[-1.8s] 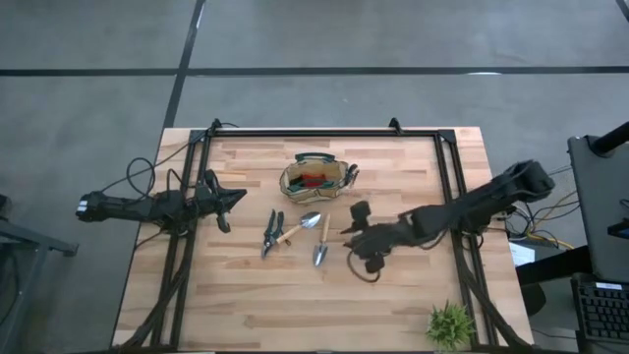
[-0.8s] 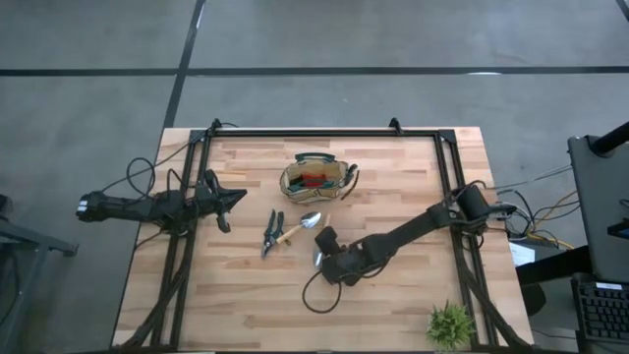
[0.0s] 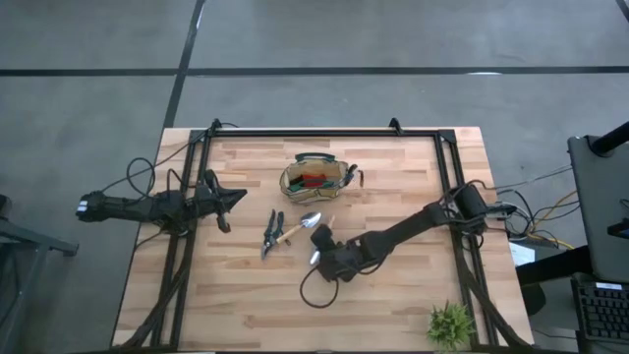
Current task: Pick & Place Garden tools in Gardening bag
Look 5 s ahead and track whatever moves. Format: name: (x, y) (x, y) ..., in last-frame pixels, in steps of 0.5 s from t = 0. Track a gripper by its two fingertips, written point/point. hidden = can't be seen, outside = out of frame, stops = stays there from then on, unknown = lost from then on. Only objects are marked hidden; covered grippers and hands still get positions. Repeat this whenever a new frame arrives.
narrow hand trowel: (321, 241) (322, 240) (320, 238) (317, 238) (316, 232) (316, 217) (317, 203) (316, 185) (316, 184) (320, 183) (326, 181)
robot's right gripper: (320, 255)/(317, 250) (318, 255)/(315, 251) (313, 245)/(312, 244) (308, 247)/(308, 247) (304, 243)/(304, 243) (307, 222)/(307, 222) (313, 195)/(313, 195) (315, 184)/(315, 184) (317, 183)/(317, 183) (323, 178)/(323, 178) (331, 173)/(331, 173)

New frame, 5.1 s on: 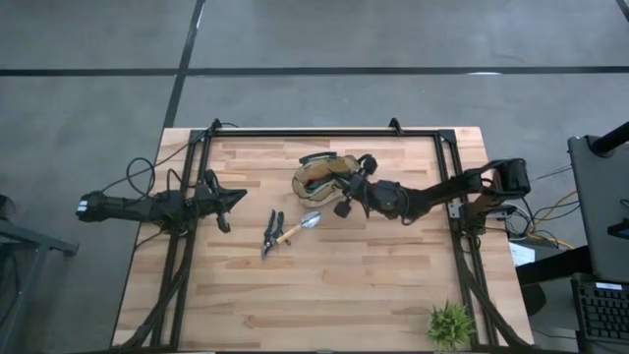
robot's right gripper: (332, 173)/(332, 172) (340, 170)/(344, 165) (349, 176)/(354, 169) (342, 197)/(345, 189) (326, 222)/(327, 213) (313, 212)/(313, 210) (326, 198)/(326, 198) (332, 192)/(332, 192) (343, 183)/(343, 183) (352, 184)/(352, 184) (336, 198)/(336, 198)

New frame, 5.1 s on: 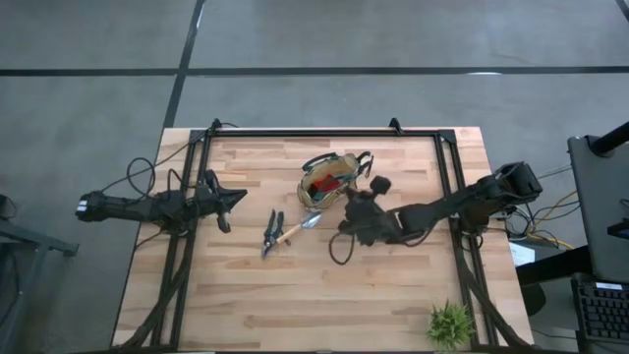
robot's right gripper: (345, 187)/(345, 187) (345, 194)/(345, 194) (326, 227)/(326, 227) (313, 239)/(313, 237) (297, 243)/(296, 232) (295, 234)/(293, 223) (288, 241)/(286, 230) (286, 244)/(285, 233) (287, 240)/(286, 232) (288, 243)/(287, 241) (286, 243)/(285, 240)

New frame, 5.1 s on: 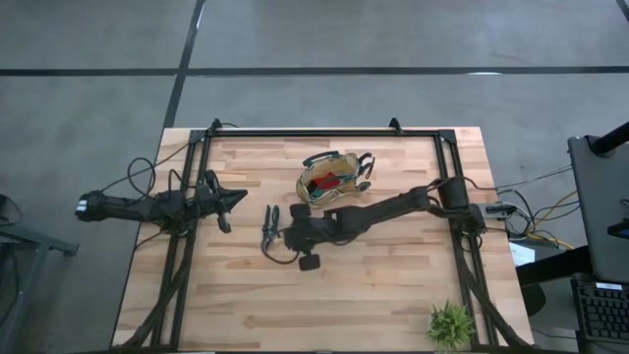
wide hand trowel: (300, 231) (312, 235) (325, 227) (323, 204) (320, 190) (318, 178) (320, 177) (323, 178) (324, 180) stops
robot's right gripper: (286, 242)/(286, 239) (297, 243)/(296, 240) (314, 232)/(314, 229) (313, 200)/(314, 197) (310, 178)/(312, 174) (309, 169)/(311, 166) (307, 169)/(310, 166) (314, 172)/(319, 167) (315, 181)/(322, 173) (320, 182)/(326, 176) (318, 175)/(325, 168)

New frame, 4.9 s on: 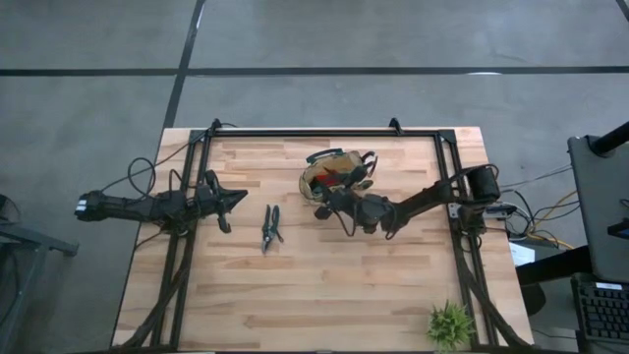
robot's left gripper: (246, 192)/(247, 193) (246, 192)/(247, 193) (246, 192)/(247, 193) (246, 192)/(247, 193) (246, 192)/(247, 193) (246, 192)/(247, 193) (246, 192)/(247, 193) (246, 192)/(247, 193) (245, 190)/(246, 191) (232, 169)/(232, 170) (255, 193)/(255, 193)
robot's right gripper: (317, 176)/(324, 168) (329, 195)/(331, 190) (365, 204)/(365, 204) (385, 230)/(385, 230) (391, 241)/(391, 241) (392, 242)/(392, 242) (397, 214)/(397, 214) stops

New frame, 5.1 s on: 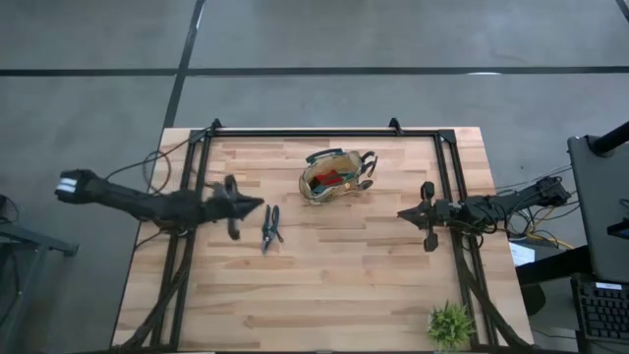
green pruning shears: (269, 229) hidden hidden hidden hidden hidden (267, 232) (262, 235) (270, 227) (285, 211) (297, 191)
robot's left gripper: (263, 199)/(263, 200) (291, 222)/(291, 228) (288, 235)/(287, 247) (286, 233)/(284, 244) (284, 236)/(284, 242) (285, 236)/(285, 236) (292, 226)/(292, 226) (291, 211)/(291, 211) (286, 194)/(286, 194) (288, 181)/(288, 181) (285, 160)/(285, 160)

